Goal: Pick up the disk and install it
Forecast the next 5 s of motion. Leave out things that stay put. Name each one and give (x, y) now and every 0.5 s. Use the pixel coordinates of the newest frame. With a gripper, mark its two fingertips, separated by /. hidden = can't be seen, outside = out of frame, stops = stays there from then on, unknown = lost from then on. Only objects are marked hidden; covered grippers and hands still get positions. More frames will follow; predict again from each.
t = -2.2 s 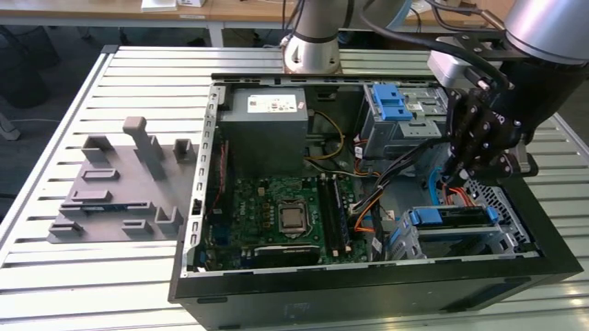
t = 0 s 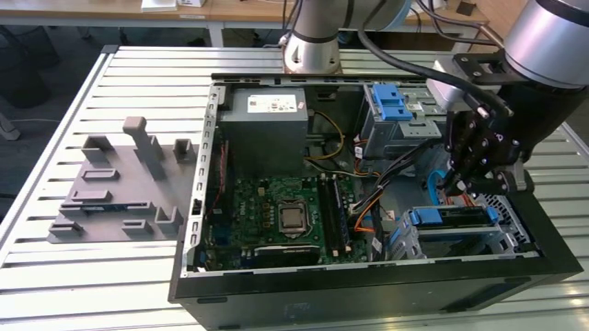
gripper: (446, 188)/(448, 192) (445, 191)/(447, 195) (446, 194)/(448, 199) (447, 198)/(449, 203) (448, 201)/(450, 205) (448, 203)/(450, 207) stops

